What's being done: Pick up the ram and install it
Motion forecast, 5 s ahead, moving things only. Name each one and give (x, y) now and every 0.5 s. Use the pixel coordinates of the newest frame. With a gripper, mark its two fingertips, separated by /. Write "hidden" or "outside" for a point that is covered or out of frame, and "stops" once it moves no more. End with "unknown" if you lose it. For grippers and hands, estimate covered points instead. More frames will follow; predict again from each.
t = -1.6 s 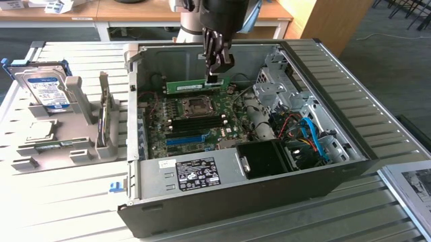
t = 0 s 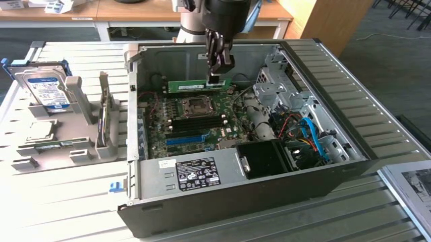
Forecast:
green RAM stick: (198, 85) (199, 86) (199, 87) (200, 88) (200, 89) (200, 89) (200, 89) (200, 89) (200, 93) (199, 96) (199, 99)
black robot gripper: (213, 83)/(213, 81) (214, 84)/(213, 82) (215, 85)/(214, 83) (215, 86)/(214, 83) (215, 87)/(215, 84) (215, 87)/(215, 84) (215, 87)/(215, 84) (215, 88)/(215, 85) (215, 91)/(214, 89) (215, 94)/(214, 92) (214, 97)/(213, 94)

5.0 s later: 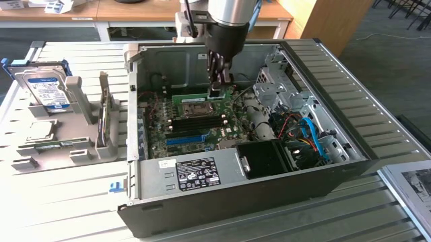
green RAM stick: (199, 99) (199, 102) (199, 104) (199, 107) (198, 110) (198, 112) (198, 115) (197, 117) stops
black robot gripper: (214, 97)/(213, 94) (214, 100)/(213, 97) (214, 102)/(213, 100) (213, 105)/(213, 102) (213, 108)/(212, 105) (212, 110)/(212, 108) (212, 113)/(211, 110) (211, 115)/(211, 112) stops

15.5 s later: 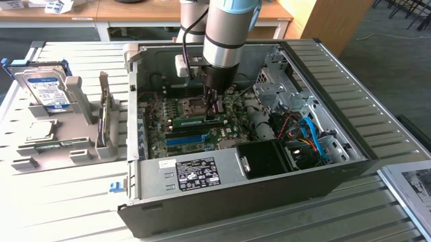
black robot gripper: (209, 120)/(209, 117) (209, 120)/(209, 117) (209, 121)/(209, 118) (209, 121)/(209, 118) (209, 121)/(209, 118) (210, 122)/(209, 117) (210, 122)/(209, 116) (210, 122)/(209, 116) (210, 120)/(209, 114) (211, 116)/(210, 110) (213, 110)/(211, 104)

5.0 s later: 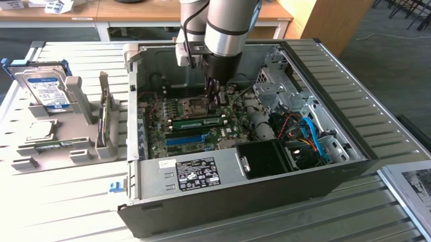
black robot gripper: (213, 110)/(211, 104) (214, 106)/(212, 100) (215, 103)/(212, 97) (215, 100)/(213, 94) (216, 98)/(213, 92) (216, 95)/(213, 89) (217, 92)/(214, 86) (217, 91)/(214, 85) (218, 89)/(214, 83) stops

